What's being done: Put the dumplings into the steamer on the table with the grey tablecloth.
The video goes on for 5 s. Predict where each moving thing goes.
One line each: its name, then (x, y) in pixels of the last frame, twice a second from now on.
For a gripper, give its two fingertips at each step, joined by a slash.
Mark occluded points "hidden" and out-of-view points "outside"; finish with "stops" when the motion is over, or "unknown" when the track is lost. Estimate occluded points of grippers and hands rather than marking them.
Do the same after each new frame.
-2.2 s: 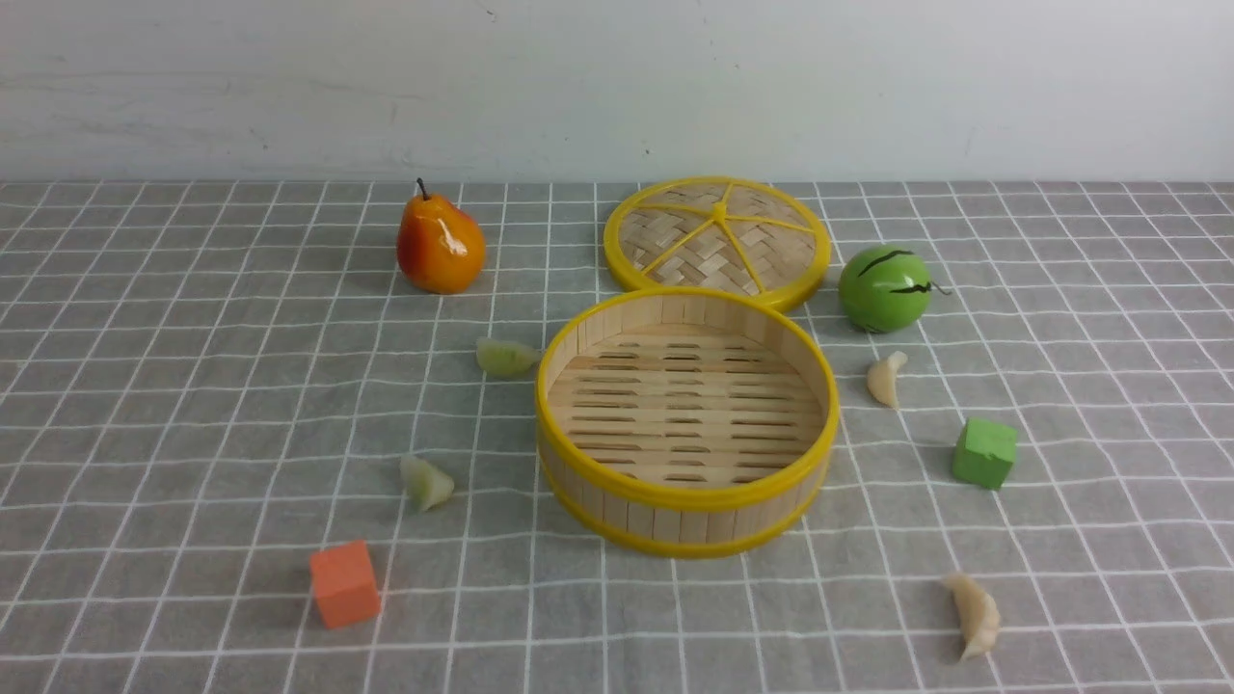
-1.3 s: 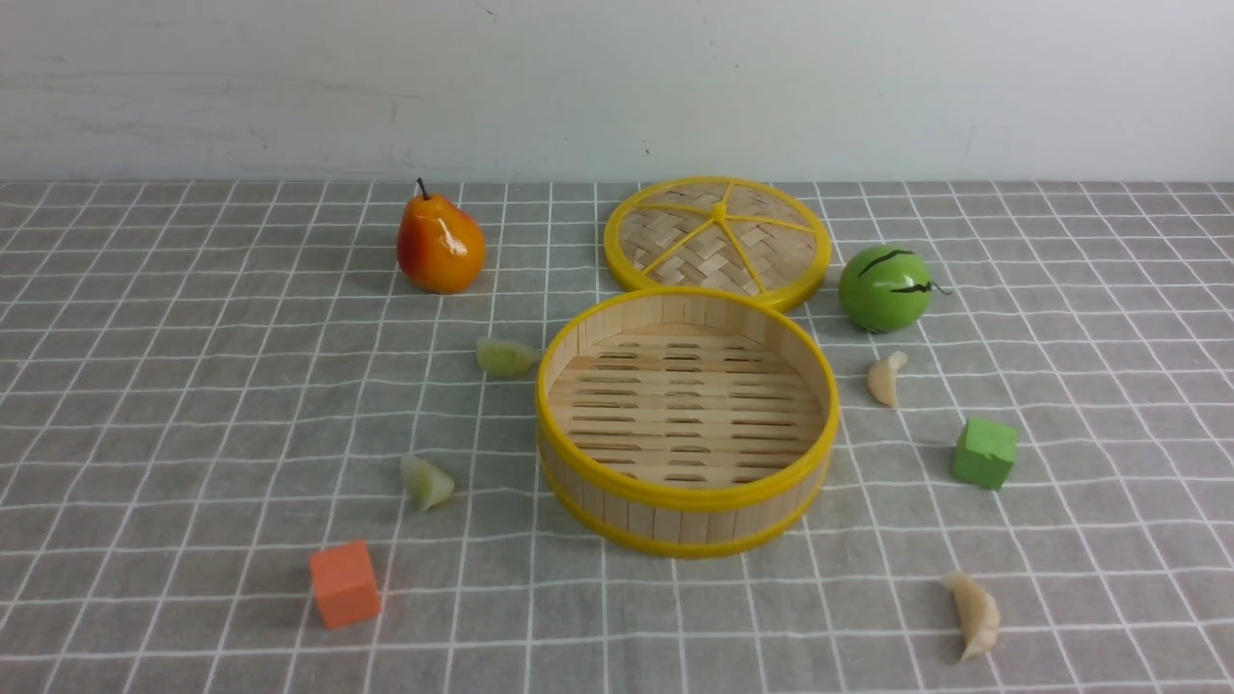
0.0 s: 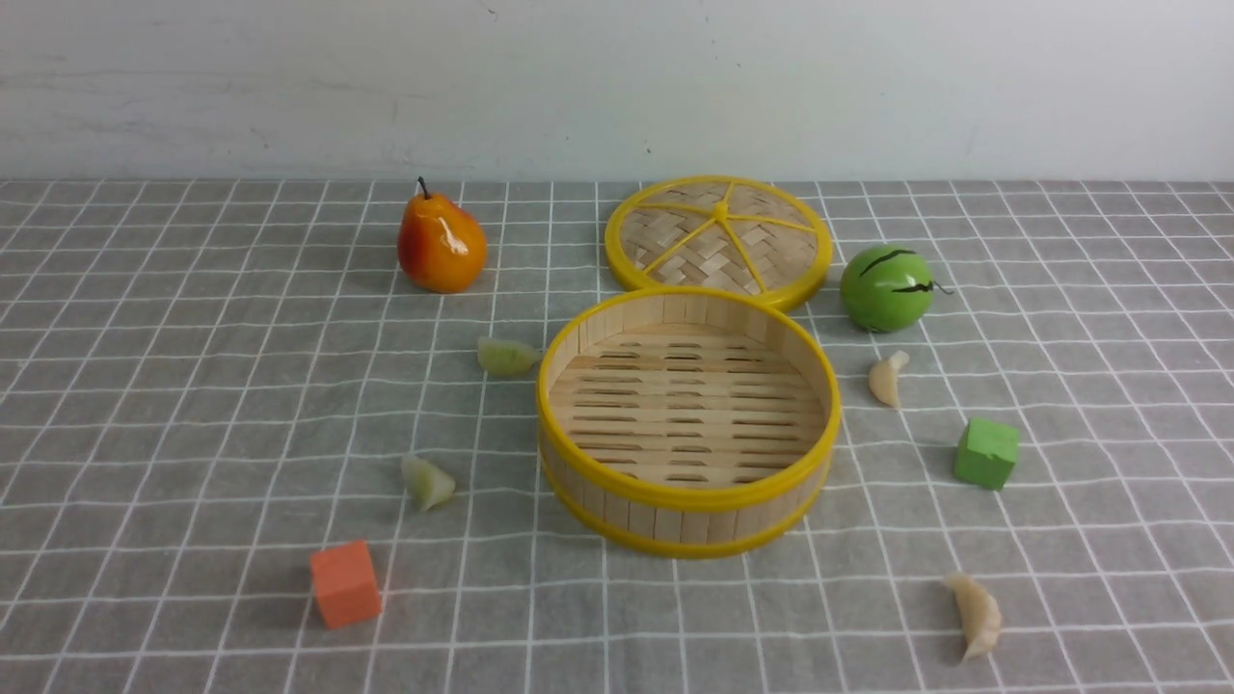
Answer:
pale green dumpling: (507, 357) (507, 357) (507, 357) (506, 357) (499, 360) (493, 362) (577, 348) (616, 372) stops
robot's left gripper: outside (83, 219)/(83, 219) (417, 316)/(418, 316) (460, 318)/(516, 307) (474, 341)/(534, 317) (486, 359)/(509, 350) (556, 283)/(584, 281) (618, 367)/(650, 370) (561, 196)/(624, 196) (300, 319)/(357, 326) (316, 475)/(367, 462)
robot's right gripper: outside outside (1168, 582)/(1171, 581) (1100, 571)/(1104, 570) (1097, 560)/(1102, 558) (1086, 559)/(1091, 558) (1086, 552)/(1091, 551) (1084, 548)/(1090, 546) (1084, 554)/(1091, 553) (1084, 559)/(1092, 557) (1081, 547)/(1091, 545)

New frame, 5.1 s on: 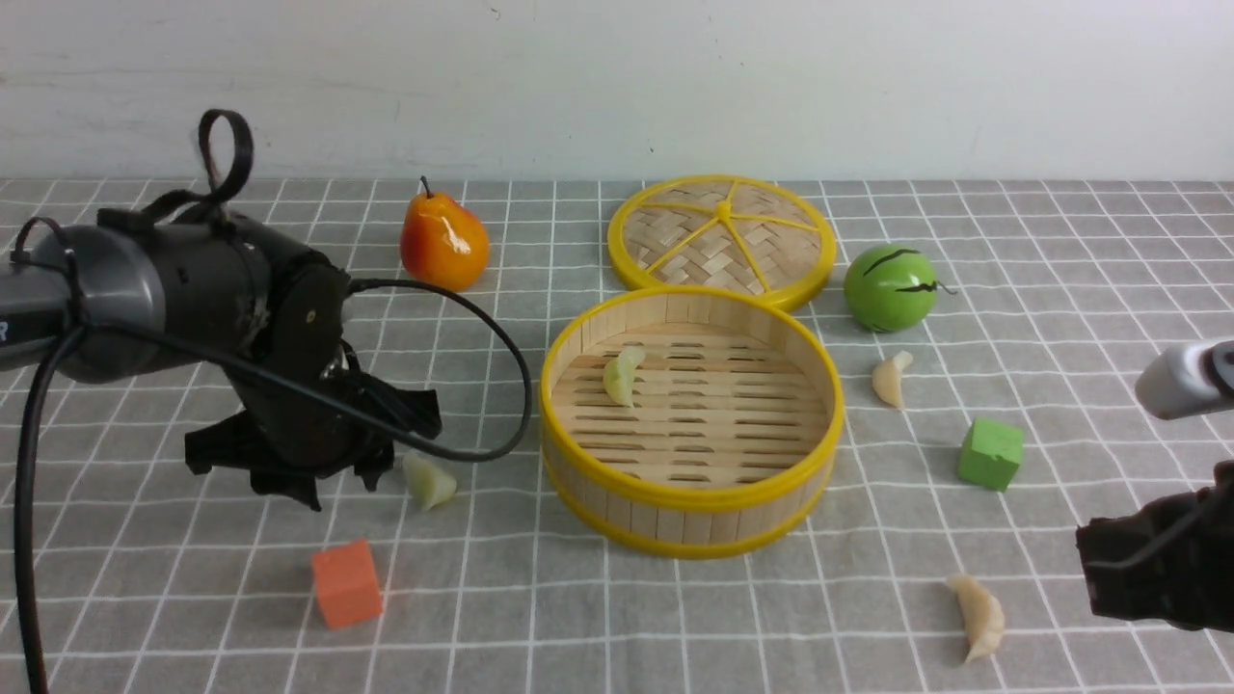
pale green dumpling: (428, 482) (428, 482) (428, 482) (435, 445) (442, 409) (553, 421) (628, 432) stops
robot's left gripper: (322, 485)/(376, 473) (344, 511)/(388, 501) (401, 448)/(403, 447) (404, 489)/(479, 467) (437, 419)/(472, 412) (639, 389)/(675, 389) (625, 421)/(680, 423) (558, 104)/(600, 104) outside outside outside
robot's right gripper: (1081, 547)/(1091, 545) (1073, 554)/(1083, 552) (1071, 555)/(1083, 553) (1069, 554)/(1084, 551) (1067, 548)/(1084, 545) (1041, 575)/(1060, 572) (1039, 574)/(1060, 571) (986, 512)/(1008, 508) (892, 348)/(949, 349) (874, 382)/(898, 385) (801, 326)/(825, 322)

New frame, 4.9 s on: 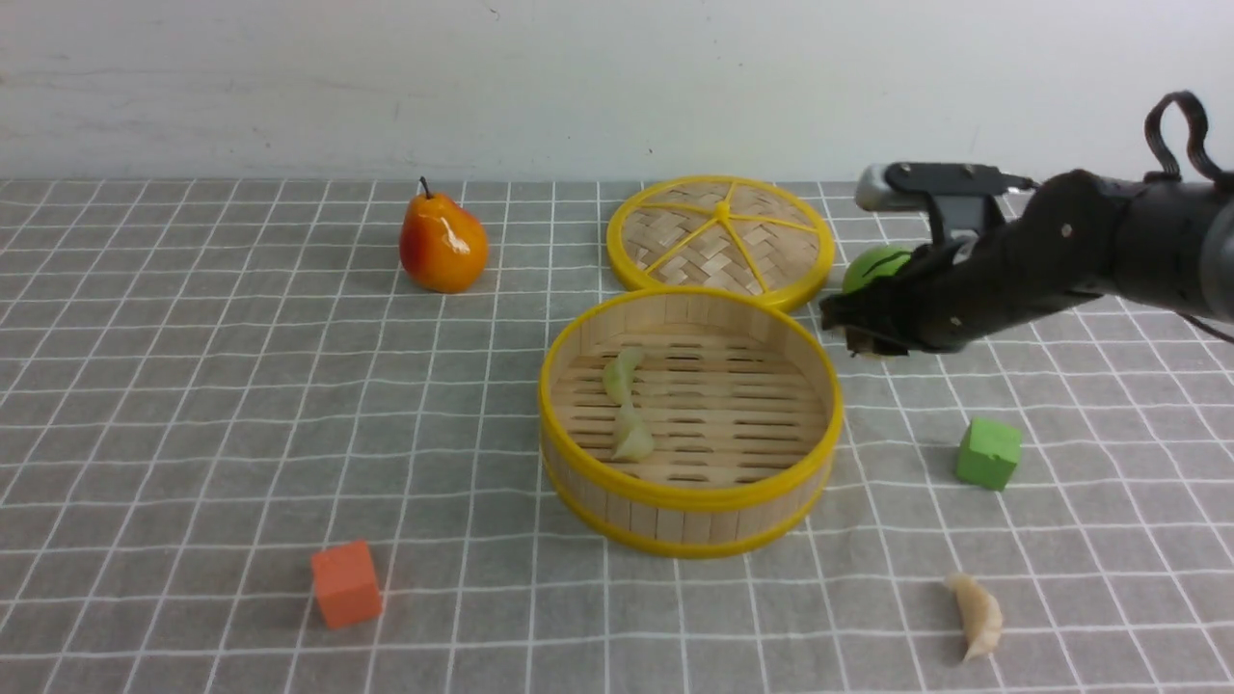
cream dumpling: (866, 341) hidden (717, 380) stops
cream dumpling: (976, 615) (976, 615) (976, 615) (976, 615) (973, 578) (857, 503) (750, 435) (777, 419) stops
robot's right gripper: (849, 341)/(873, 340) (702, 383)/(725, 377) (719, 324)/(783, 303) (974, 578)/(1038, 570) (959, 611)/(989, 610) (757, 325)/(784, 318) (717, 403)/(763, 387) (1056, 102)/(1082, 91) (1112, 566)/(1112, 566) outside outside

